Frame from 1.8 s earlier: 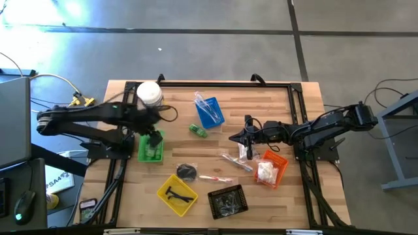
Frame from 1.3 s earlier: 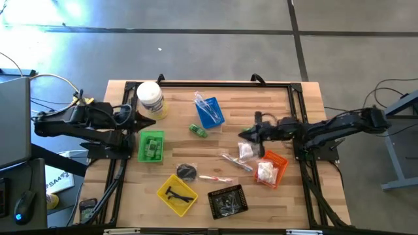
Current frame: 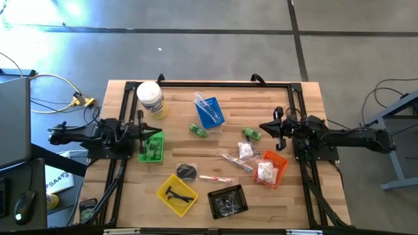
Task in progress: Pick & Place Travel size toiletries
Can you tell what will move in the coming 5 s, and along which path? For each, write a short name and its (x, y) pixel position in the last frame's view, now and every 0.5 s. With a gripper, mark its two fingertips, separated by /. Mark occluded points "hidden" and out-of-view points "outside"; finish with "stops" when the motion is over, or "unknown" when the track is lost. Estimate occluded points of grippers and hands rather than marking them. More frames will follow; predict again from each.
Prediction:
blue wrapped toothbrush: (236, 162) (236, 162) (236, 162) (236, 162) (236, 162) (236, 162) (236, 162) (236, 162) (235, 161) (223, 154) (219, 145)
robot's left gripper: (162, 130)/(162, 130) (165, 137)/(165, 137) (165, 135)/(165, 135) (165, 134)/(165, 134) (165, 133)/(165, 133) (165, 133)/(165, 133) (165, 133)/(165, 134) (165, 133)/(165, 133) (165, 133)/(165, 133) (165, 134)/(165, 134) (167, 138)/(167, 138)
robot's right gripper: (260, 125)/(260, 125) (259, 127)/(259, 127) (259, 123)/(259, 123) (258, 123)/(258, 122) (240, 127)/(240, 127) (228, 151)/(228, 144) (225, 161)/(226, 151) (229, 167)/(229, 158) (224, 161)/(224, 160) (214, 155)/(214, 155) (212, 149)/(212, 148)

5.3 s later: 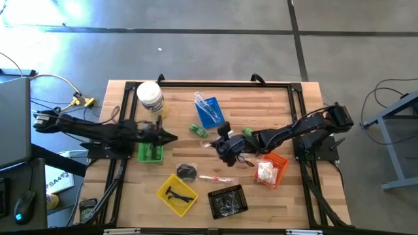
blue wrapped toothbrush: (217, 140) (215, 146) (213, 151) (213, 152) (212, 152) (211, 150) (206, 144) (200, 137) (182, 125) (182, 117) (197, 106)
robot's left gripper: (178, 138)/(178, 139) (201, 140)/(199, 148) (214, 143)/(209, 151) (219, 146)/(214, 153) (220, 143)/(216, 151) (220, 146)/(219, 148) (220, 145)/(220, 145) (211, 139)/(210, 139) (188, 124)/(188, 124) (185, 111)/(185, 112) (195, 101)/(195, 101)
robot's right gripper: (211, 145)/(210, 145) (209, 158)/(208, 157) (207, 162)/(207, 162) (207, 161)/(206, 161) (205, 162)/(205, 162) (205, 161)/(205, 161) (207, 171)/(205, 169) (222, 165)/(220, 158) (233, 154)/(233, 153) (244, 147)/(244, 147) (251, 133)/(251, 133)

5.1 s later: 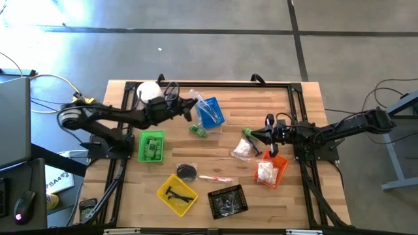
blue wrapped toothbrush: (201, 104) (208, 101) (208, 106) (208, 107) stops
robot's left gripper: (198, 100)/(198, 100) (210, 94)/(210, 94) (212, 99)/(212, 99) (208, 100)/(210, 100) (210, 103)/(211, 103) (211, 104)/(213, 105) (210, 104)/(211, 105) (209, 107)/(211, 108) (210, 106)/(212, 107) (205, 105)/(213, 109) (203, 98)/(211, 105)
robot's right gripper: (251, 133)/(251, 133) (251, 139)/(251, 139) stops

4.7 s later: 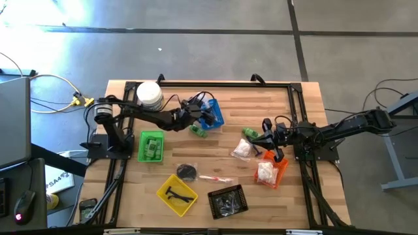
robot's left gripper: (204, 103)/(213, 108) (198, 99)/(202, 106) (157, 110)/(157, 110) (153, 115)/(153, 115) (159, 132)/(159, 132) (165, 140)/(165, 140) (165, 136)/(165, 136) (165, 134)/(165, 134) stops
robot's right gripper: (252, 142)/(252, 142) (252, 142)/(252, 141) (249, 127)/(249, 127) (255, 114)/(255, 114) (255, 114)/(255, 114) (255, 115)/(255, 115) (255, 112)/(255, 112) (251, 113)/(251, 113) (249, 113)/(249, 113) (248, 116)/(248, 116) (244, 127)/(244, 127)

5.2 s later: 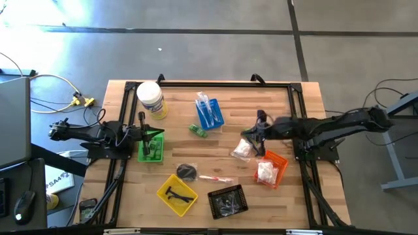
clear packet with white contents: (243, 150) (243, 150) (243, 150) (242, 149) (240, 147) (236, 149) (243, 150) (265, 155) (277, 163) stops
robot's right gripper: (241, 134)/(241, 134) (229, 151)/(230, 144) (235, 164)/(235, 156) (241, 158)/(241, 151) (241, 154)/(241, 153) (229, 153)/(229, 152) (240, 141)/(240, 141) (269, 146)/(269, 146) (278, 157)/(278, 157) (279, 160)/(279, 160) (278, 159)/(279, 156)

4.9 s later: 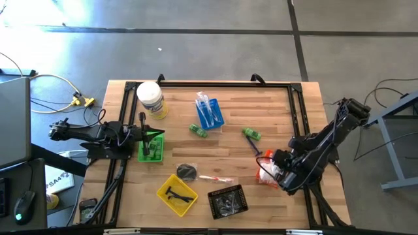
robot's left gripper: (165, 132)/(165, 132) (165, 132)/(165, 132) (165, 132)/(165, 132) (165, 132)/(165, 132) (165, 131)/(165, 131) (164, 129)/(164, 129) (164, 128)/(164, 128) (169, 131)/(169, 131) (171, 131)/(171, 131) (170, 122)/(170, 122) (171, 125)/(171, 125)
robot's right gripper: (279, 158)/(279, 157) (274, 157)/(277, 150) (258, 147)/(260, 144) (232, 145)/(232, 145) (250, 115)/(250, 115) (254, 118)/(254, 118) (255, 121)/(255, 121) (255, 119)/(255, 119) (257, 113)/(257, 113) (258, 111)/(258, 111) (258, 115)/(258, 115)

